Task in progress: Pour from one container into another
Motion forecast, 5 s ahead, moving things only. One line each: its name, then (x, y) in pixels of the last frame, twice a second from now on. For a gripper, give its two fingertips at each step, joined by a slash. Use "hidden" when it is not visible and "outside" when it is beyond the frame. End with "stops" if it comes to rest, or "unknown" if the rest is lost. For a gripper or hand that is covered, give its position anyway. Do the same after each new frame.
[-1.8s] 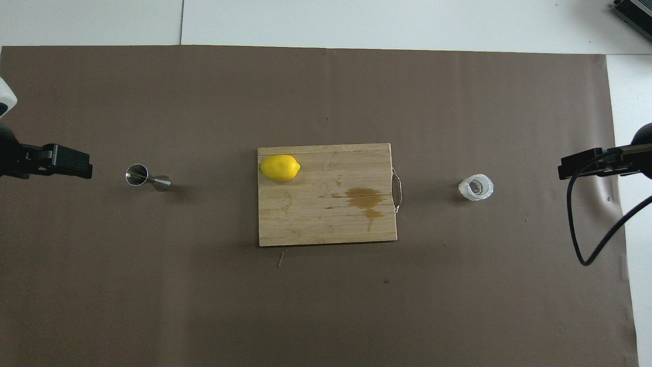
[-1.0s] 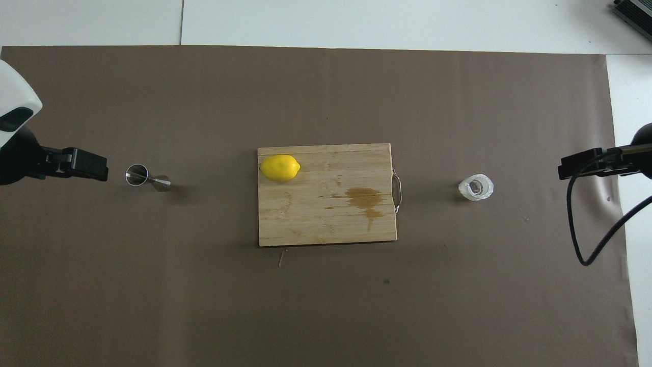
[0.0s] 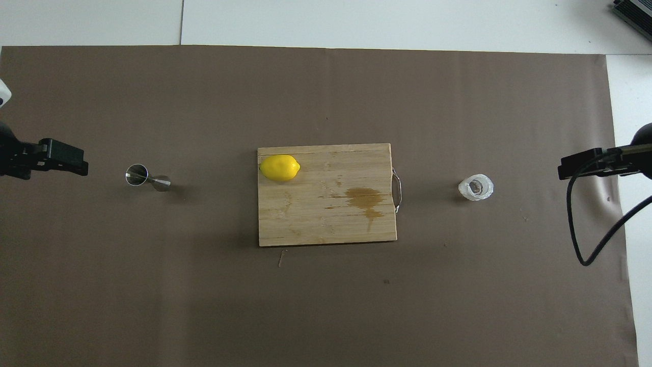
robot's left gripper: (81, 168)/(26, 173) (86, 169)/(32, 180) (90, 173)/(51, 204) (109, 163)/(101, 207) (107, 169)/(120, 208) (114, 166)/(139, 196) (112, 164)/(141, 190) (120, 162)/(149, 187) (125, 164)/(148, 184) (127, 167)/(149, 186) (133, 171)/(148, 183)

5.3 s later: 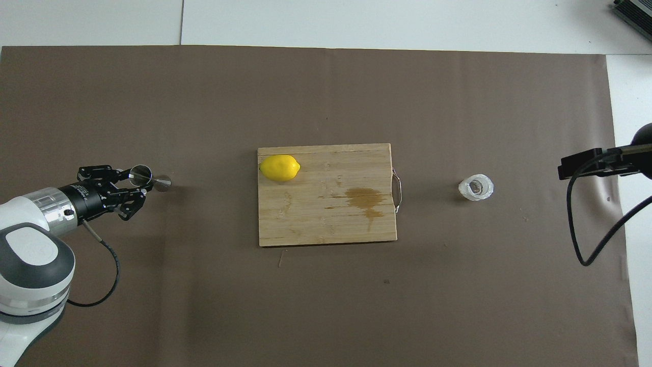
metal jigger: (150, 178) (151, 177) (168, 149) (239, 160) (323, 179) (351, 186) (360, 193) (360, 194) (361, 190) stops
robot's left gripper: (133, 171)/(148, 183) (137, 167)/(151, 180) (152, 140)/(166, 157) (245, 149)/(256, 170) (321, 165)/(332, 186) (349, 178)/(359, 197) (352, 184)/(361, 202) (348, 182)/(361, 209) (345, 165)/(358, 205) (319, 128)/(317, 176) (296, 128)/(268, 165)
robot's right gripper: (620, 169)/(564, 172) (620, 169)/(564, 172) (620, 169)/(564, 172) (620, 169)/(564, 172) (620, 169)/(564, 172) (621, 170)/(564, 174) (612, 166)/(566, 191) (576, 158)/(557, 201) (530, 164)/(531, 206) (499, 163)/(505, 201) (480, 172)/(487, 207)

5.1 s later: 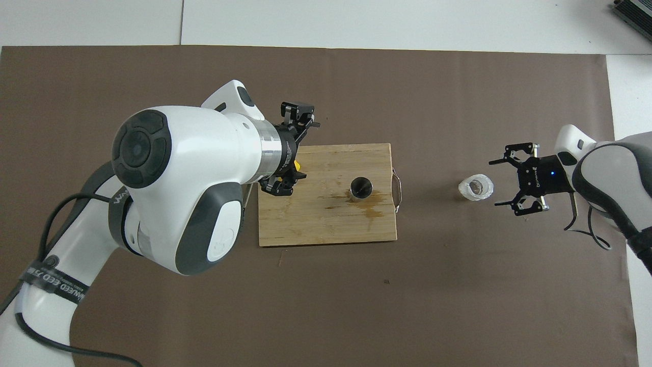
small clear glass: (476, 188) (476, 188) (475, 186) (456, 178) (430, 168) (409, 163) (392, 173) hidden hidden (388, 173) (389, 174)
robot's left gripper: (290, 130)/(259, 164) (228, 134)/(184, 150) (154, 149)/(105, 153) (116, 167)/(63, 163) (103, 178)/(48, 171) (99, 183)/(43, 176) (99, 185)/(42, 178) stops
robot's right gripper: (478, 174)/(484, 208) (469, 180)/(473, 204) (469, 178)/(471, 196) (449, 166)/(450, 185) (425, 162)/(425, 181) (408, 156)/(408, 177) (396, 164)/(399, 185) (381, 166)/(388, 186) (379, 165)/(390, 184) (386, 164)/(398, 182) (383, 167)/(396, 185)

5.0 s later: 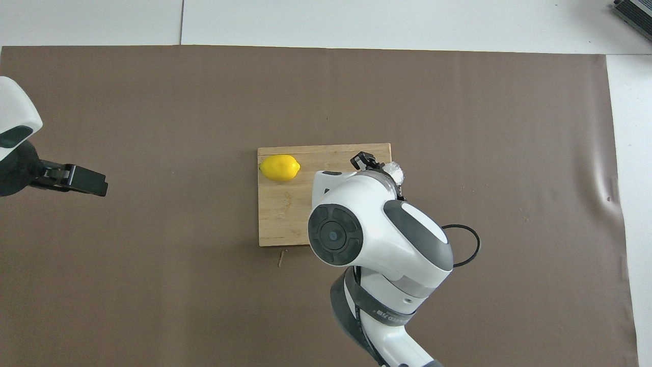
small clear glass: (389, 174) (391, 172) (396, 172) (393, 176) (392, 176) (387, 178) hidden hidden (431, 186) (453, 193) (471, 198)
robot's left gripper: (99, 188)/(44, 183) (82, 187)/(26, 184) (79, 187)/(23, 185) (77, 187)/(21, 185) (79, 187)/(23, 185) (75, 187)/(19, 185) (77, 180)/(20, 178) (83, 176)/(26, 178) (90, 178)/(32, 179) (95, 178)/(38, 179) (96, 180)/(40, 181)
robot's right gripper: (383, 167)/(396, 185) (385, 165)/(399, 182) (387, 167)/(402, 184) (384, 168)/(399, 185) (385, 165)/(397, 184) (380, 165)/(389, 186) (392, 165)/(398, 186) (410, 170)/(413, 191) (435, 180)/(437, 199) (456, 190)/(458, 209) (471, 191)/(474, 209)

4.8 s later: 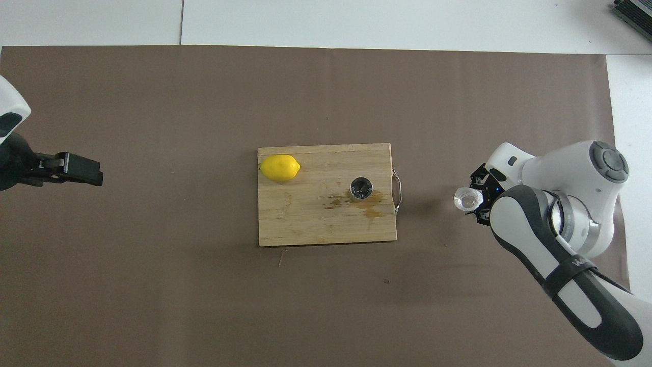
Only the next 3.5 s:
robot's right gripper: (466, 192)/(468, 210) (469, 187)/(474, 215) (473, 183)/(478, 219) (494, 173)/(487, 212) (530, 143)/(504, 179) (571, 136)/(525, 153) (600, 156)/(546, 156) (599, 171)/(544, 171)

